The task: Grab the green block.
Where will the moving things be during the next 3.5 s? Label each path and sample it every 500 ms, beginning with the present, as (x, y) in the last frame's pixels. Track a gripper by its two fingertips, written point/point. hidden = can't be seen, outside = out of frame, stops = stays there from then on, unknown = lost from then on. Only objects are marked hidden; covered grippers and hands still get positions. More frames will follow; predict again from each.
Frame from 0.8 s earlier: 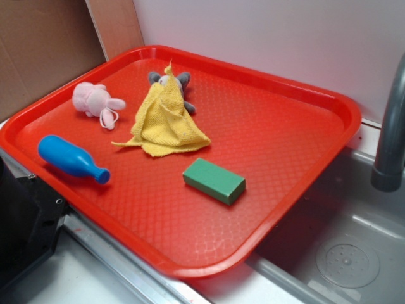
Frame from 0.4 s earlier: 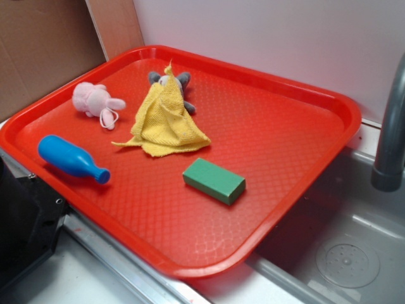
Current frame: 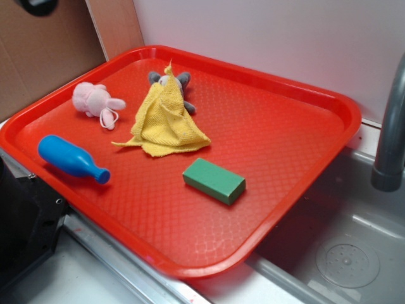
green block: (214, 181) (214, 181) (214, 181) (214, 181) (210, 170) (200, 144) (190, 117) (182, 96)
robot's right gripper: outside/(51, 8) (128, 23)/(134, 54) (194, 62)/(176, 98) (217, 111)/(194, 149) (219, 156)/(189, 193) (221, 169)/(196, 203) (206, 154)/(190, 179) (163, 73)/(168, 93)

